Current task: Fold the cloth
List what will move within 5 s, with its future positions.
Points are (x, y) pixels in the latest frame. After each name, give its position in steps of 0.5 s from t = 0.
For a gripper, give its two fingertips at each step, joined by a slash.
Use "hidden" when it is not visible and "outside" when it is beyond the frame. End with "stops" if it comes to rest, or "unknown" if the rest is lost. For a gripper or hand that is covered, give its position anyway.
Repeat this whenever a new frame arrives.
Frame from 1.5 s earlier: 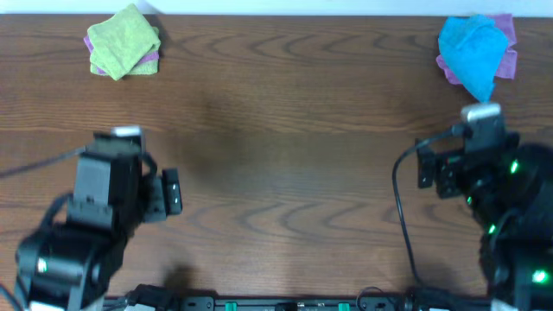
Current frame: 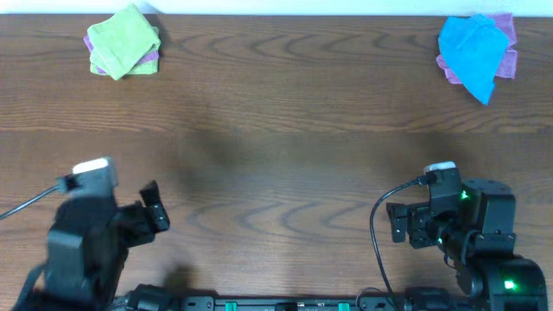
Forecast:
robot's left gripper: (97, 196)/(152, 183) (101, 183)/(150, 171) (123, 186)/(168, 179) stops

